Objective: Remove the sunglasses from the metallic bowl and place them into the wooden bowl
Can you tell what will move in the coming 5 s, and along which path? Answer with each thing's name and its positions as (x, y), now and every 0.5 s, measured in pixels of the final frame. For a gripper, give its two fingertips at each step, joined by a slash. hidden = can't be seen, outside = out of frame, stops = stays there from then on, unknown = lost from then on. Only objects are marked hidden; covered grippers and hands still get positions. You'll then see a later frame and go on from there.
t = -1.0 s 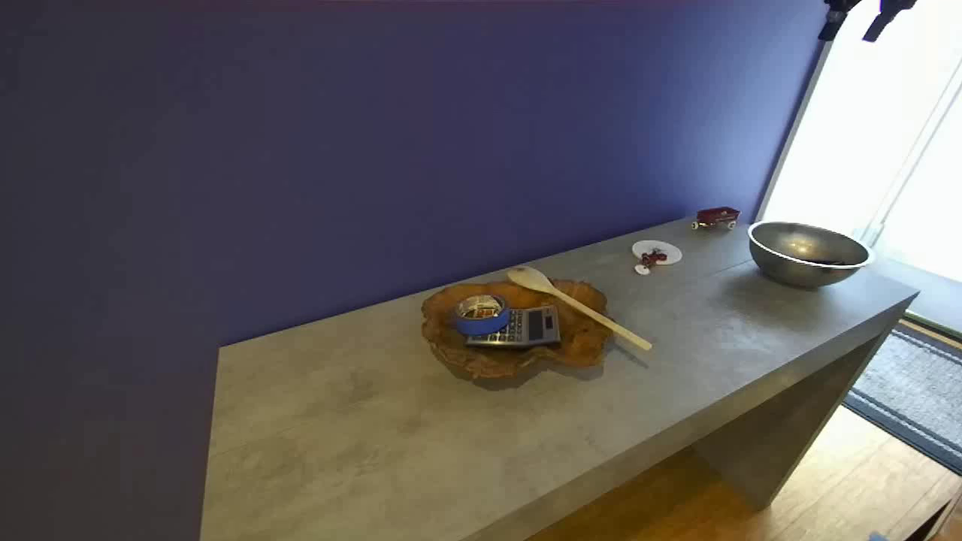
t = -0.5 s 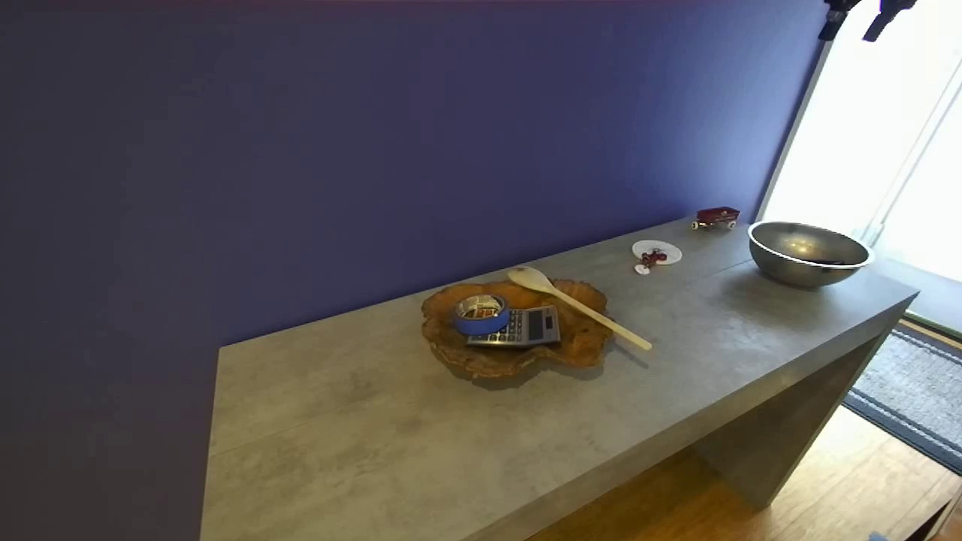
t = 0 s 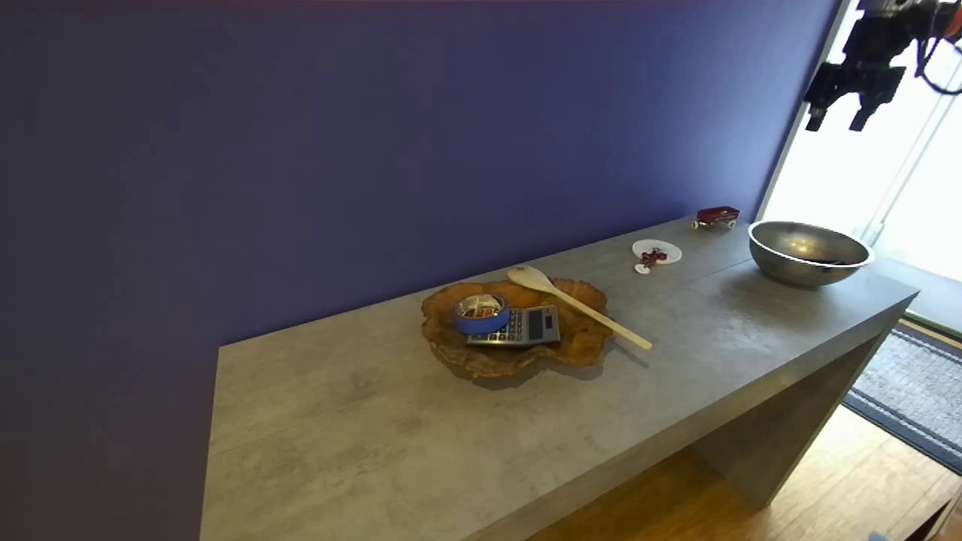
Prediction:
dark sunglasses: (807, 264) (807, 264) (807, 264) (807, 264) (807, 264) (806, 264) (804, 263) (805, 244) (767, 212) (735, 238) (689, 263)
gripper: (854, 131)/(813, 132) (823, 220)/(789, 217) (809, 218)/(784, 219) (811, 226)/(796, 227) (814, 238)/(801, 242) (804, 258)/(797, 264) (796, 265)/(795, 267) (802, 239)/(803, 240) (758, 204)/(762, 207) (708, 247)/(713, 250) (685, 248)/(690, 251)

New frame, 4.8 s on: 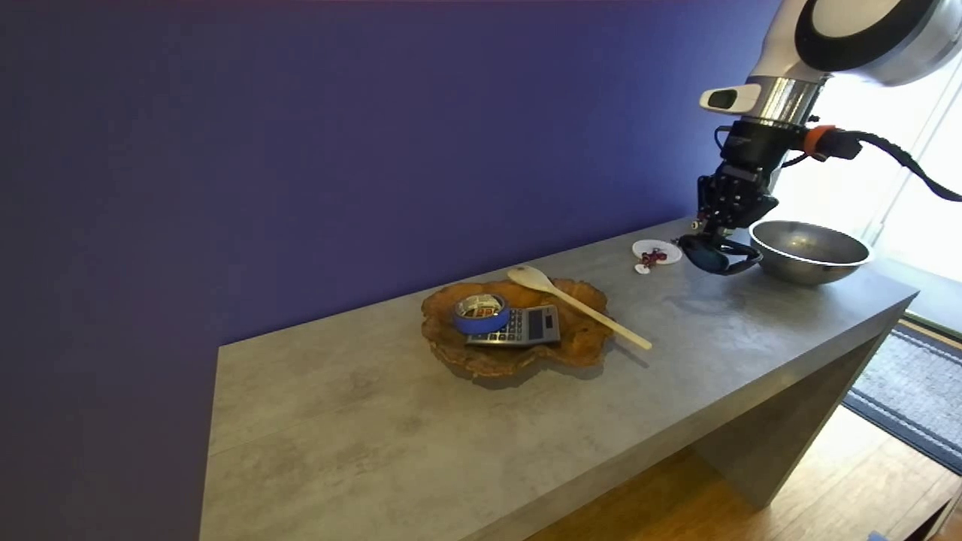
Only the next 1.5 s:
dark sunglasses: (716, 254) (650, 275) (584, 297) (540, 311)
gripper: (706, 247)/(712, 249) (626, 259)/(631, 262) (543, 278)/(547, 281) (529, 295)/(542, 305)

